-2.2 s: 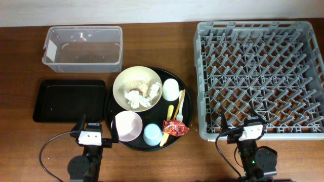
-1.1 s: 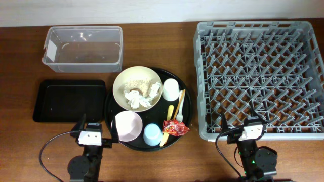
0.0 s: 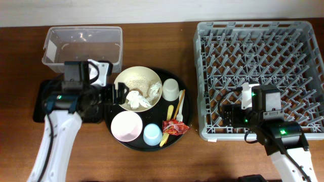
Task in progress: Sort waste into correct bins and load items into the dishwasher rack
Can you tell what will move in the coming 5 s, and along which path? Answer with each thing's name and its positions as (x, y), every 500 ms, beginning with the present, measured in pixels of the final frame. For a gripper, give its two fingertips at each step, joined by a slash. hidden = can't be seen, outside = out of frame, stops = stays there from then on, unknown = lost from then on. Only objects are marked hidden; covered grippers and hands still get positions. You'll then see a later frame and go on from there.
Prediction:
large crumpled white tissue: (137, 100) (136, 89) (120, 72) (105, 58) (102, 54) stops
small crumpled white tissue: (154, 91) (153, 92) (153, 93) hidden hidden hidden hidden hidden (83, 57) stops
red wrapper: (175, 127) (175, 127) (175, 127) (175, 127) (175, 127) (175, 127) (175, 127) (175, 127) (175, 127) (175, 120) (114, 49)
robot's left gripper: (103, 91)/(127, 93) (136, 96)/(137, 96) (95, 43)/(95, 43) (134, 72)/(157, 76) (143, 87)/(159, 91) (154, 90)/(155, 90) (122, 58)/(122, 58) (95, 57)/(110, 55) (167, 115)/(183, 127) (172, 126)/(172, 126) (108, 50)/(108, 50)
robot's right gripper: (222, 109)/(248, 107) (223, 111)/(249, 109) (223, 111)/(249, 109) (221, 110)/(247, 108) (221, 112)/(247, 110) (221, 112)/(247, 110) (221, 113)/(247, 111) (221, 113)/(247, 111) (229, 117)/(256, 121) stops

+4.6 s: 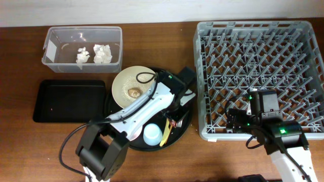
red wrapper: (175, 117) (99, 32) (113, 57) stops
white cup: hidden (171, 89) (171, 89) (171, 89) (171, 89) (212, 76) (277, 83) (299, 93) (296, 93) stops
robot's left gripper: (175, 119)/(175, 119) (97, 40)/(97, 40) (76, 85)/(103, 81) (75, 123)/(102, 116) (75, 123)/(102, 116) (75, 123)/(102, 115) (75, 123)/(102, 115) (75, 123)/(102, 115) (61, 126)/(87, 112) (57, 128)/(82, 113) (57, 128)/(82, 113)
robot's right gripper: (229, 117)/(257, 121) (229, 117)/(257, 121) (220, 99)/(247, 98) (161, 91)/(181, 80) (161, 90)/(178, 83) (173, 80)/(186, 76) (304, 75)/(318, 82) (293, 72)/(313, 86) (155, 123)/(173, 109) (143, 139)/(159, 124) (147, 138)/(158, 128)

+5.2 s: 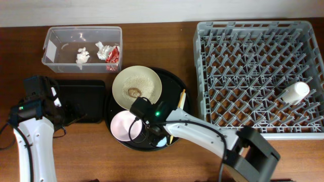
light blue cup: (158, 138) (247, 82) (290, 63) (292, 70) hidden (293, 71) hidden hidden hidden (293, 71) (293, 71)
pink bowl: (127, 126) (127, 126) (127, 126) (127, 126) (127, 126) (127, 126) (187, 93) (263, 51) (301, 30) (283, 38) (282, 38)
large cream bowl: (137, 88) (137, 88) (137, 88) (137, 88) (137, 88) (137, 88) (135, 90) (133, 92) stops
brown food lump: (134, 93) (134, 93) (134, 93) (134, 93) (134, 93) (134, 93) (133, 94) (131, 97) stops
white plastic fork: (181, 111) (181, 111) (181, 111) (181, 111) (181, 111) (181, 111) (181, 108) (180, 105) stops
robot's right gripper: (151, 140)/(162, 129) (206, 67)/(220, 66) (301, 52)/(314, 59) (285, 62)/(305, 73) (232, 62)/(254, 65) (136, 131)/(155, 122) (142, 127)/(142, 126) (251, 48)/(251, 48) (311, 41)/(311, 41) (270, 52)/(285, 51) (285, 38)/(303, 39)

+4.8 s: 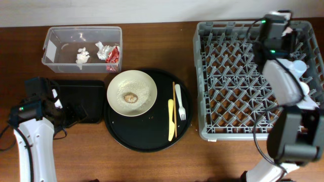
pink bowl: (282, 38) (281, 38) (281, 38) (281, 38) (287, 37) (307, 35) (309, 41) (298, 38) (281, 41) hidden hidden
robot's left gripper: (59, 131)/(83, 115) (59, 129)/(84, 113) (60, 129)/(84, 113) (60, 128)/(85, 113) (61, 128)/(85, 112) (61, 128)/(85, 112) (61, 128)/(85, 112) (61, 128)/(85, 112) (62, 127)/(86, 111) (62, 126)/(86, 110) (144, 87)/(167, 91)
robot's right gripper: (280, 35)/(297, 36) (290, 44)/(302, 51) (300, 45)/(300, 45) (307, 28)/(319, 35) (289, 48)/(293, 51) outside (306, 45)/(306, 46) (303, 36)/(304, 36) (274, 46)/(287, 43) (226, 74)/(247, 76) (221, 88)/(242, 92)

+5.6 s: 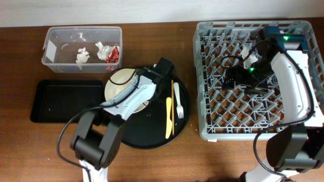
large cream bowl: (129, 91) (100, 92) (93, 93) (80, 87) (80, 88) (125, 91) (144, 94) (144, 97) (200, 67) (253, 48) (260, 47)
brown food lump: hidden (96, 104) (88, 107) (74, 108) stops
rice grains: (130, 93) (95, 101) (82, 106) (80, 105) stops
yellow plastic knife: (169, 118) (170, 117) (170, 117) (170, 117) (170, 117) (170, 116) (170, 115) (171, 114) stops
white plastic fork: (178, 101) (178, 99) (178, 99) (178, 99) (178, 99) (177, 97) (177, 97) (177, 95) stops
wooden chopstick: (173, 108) (173, 106) (173, 106) (173, 106) (173, 106) (173, 105) (173, 104) (173, 103) stops
robot's left gripper: (153, 96)/(153, 96) (115, 84)/(115, 84) (101, 85)/(101, 85) (79, 78)/(79, 78) (78, 80)/(78, 80) (163, 92)/(163, 92) (110, 85)/(136, 91) (70, 98)/(97, 92) stops
robot's right gripper: (222, 89)/(243, 93) (224, 90)/(245, 94) (224, 90)/(245, 94) (225, 92)/(247, 95) (226, 92)/(248, 96) (226, 93)/(248, 96) (201, 89)/(223, 86) (160, 95)/(172, 91) (226, 42)/(226, 42) (306, 42)/(306, 42) (281, 47)/(281, 47)

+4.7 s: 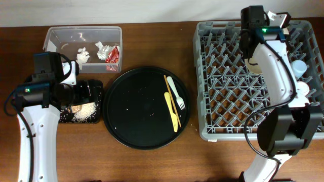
pink bowl: (277, 42) (277, 42) (277, 42) (277, 42) (272, 42) hidden (268, 42) hidden hidden (267, 41) (266, 41)
large cream bowl: (263, 50) (258, 45) (255, 46) (253, 49) (238, 44) (249, 43) (256, 45) (249, 48) (246, 52) (224, 63) (219, 66)
robot's right gripper: (288, 48)/(288, 48) (281, 44)/(281, 44) (270, 46)/(271, 46) (245, 53)/(263, 51) (263, 57)/(275, 59) (281, 47)/(282, 47) (266, 49)/(266, 49) (247, 55)/(268, 52) (272, 49)/(274, 50) (258, 57)/(258, 57) (175, 98)/(189, 92)

